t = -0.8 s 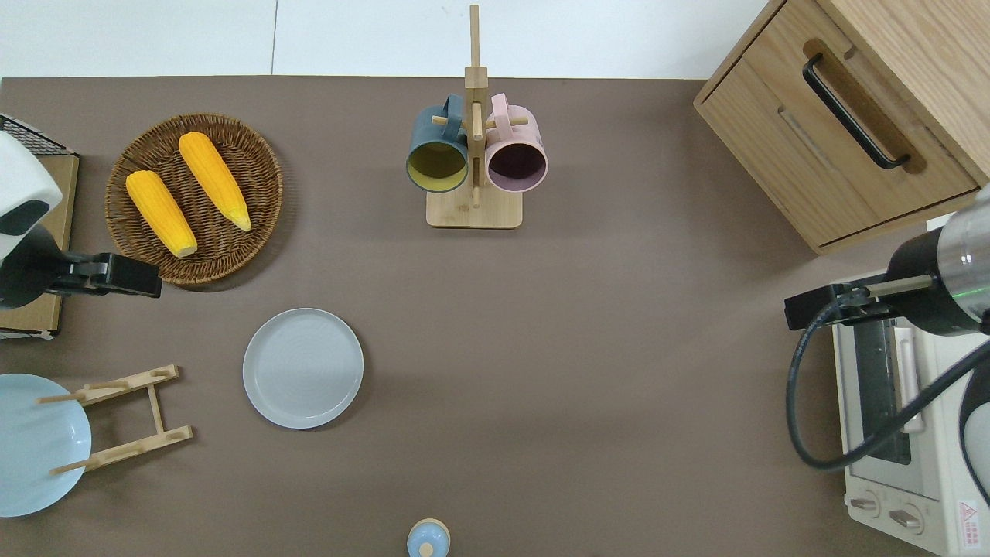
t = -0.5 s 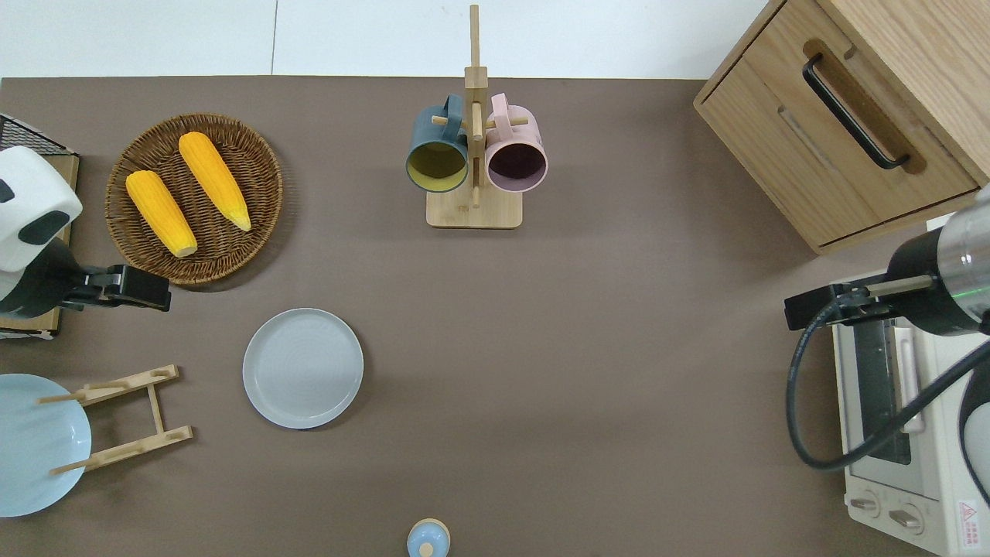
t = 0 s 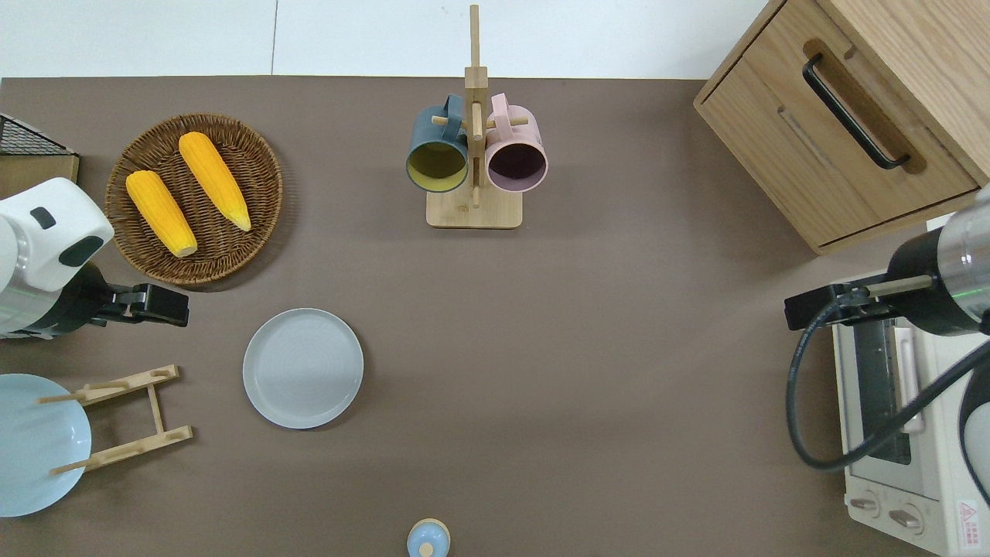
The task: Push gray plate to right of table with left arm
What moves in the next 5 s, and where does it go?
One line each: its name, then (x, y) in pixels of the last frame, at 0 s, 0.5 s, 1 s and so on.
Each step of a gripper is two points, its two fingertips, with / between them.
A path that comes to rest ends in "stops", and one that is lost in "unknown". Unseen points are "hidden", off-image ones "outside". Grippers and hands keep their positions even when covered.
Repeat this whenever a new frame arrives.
gray plate: (303, 368) (303, 368) (303, 368) (303, 368) (303, 368) (304, 369) (307, 372) (322, 373) (368, 373) (420, 367) (480, 367)
robot's left gripper: (184, 319)/(109, 320) (216, 342)/(148, 342) (244, 362)/(182, 362) (262, 373)/(205, 373) (272, 379)/(217, 380) (268, 379)/(231, 380) (255, 375)/(251, 375) (271, 375)/(269, 375) (318, 375)/(316, 375) (374, 372)/(372, 372) (430, 373)/(428, 374)

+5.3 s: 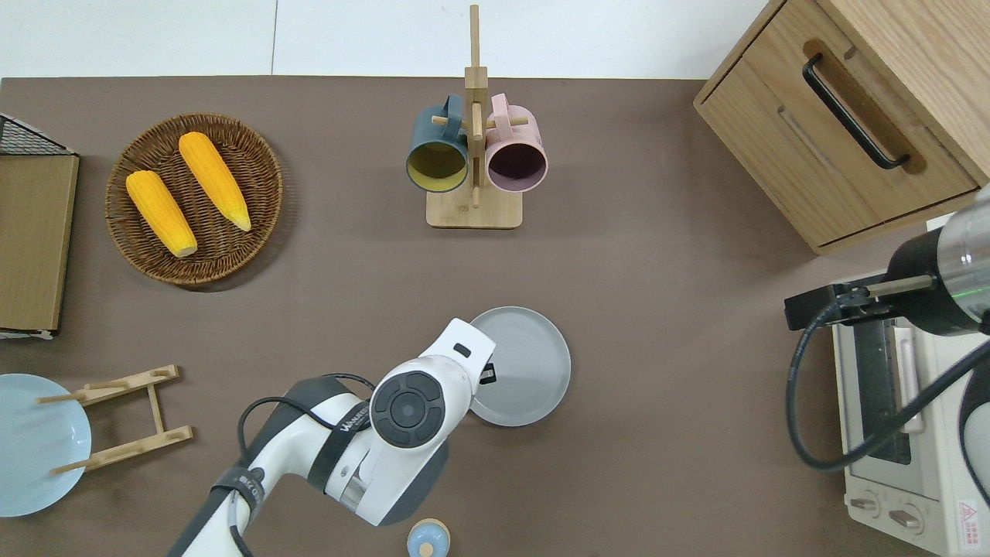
gray plate: (512, 367) (561, 363) (606, 365) (616, 369) (626, 373) stops
robot's left gripper: (461, 375)/(459, 376) (512, 375)/(510, 375) (556, 380)/(554, 381) (574, 386)/(571, 387) (590, 382)/(558, 391) (575, 368)/(524, 383) (524, 343)/(468, 356) (445, 326)/(383, 337) (337, 328)/(267, 333) (275, 335)/(201, 334) (201, 328)/(121, 323)

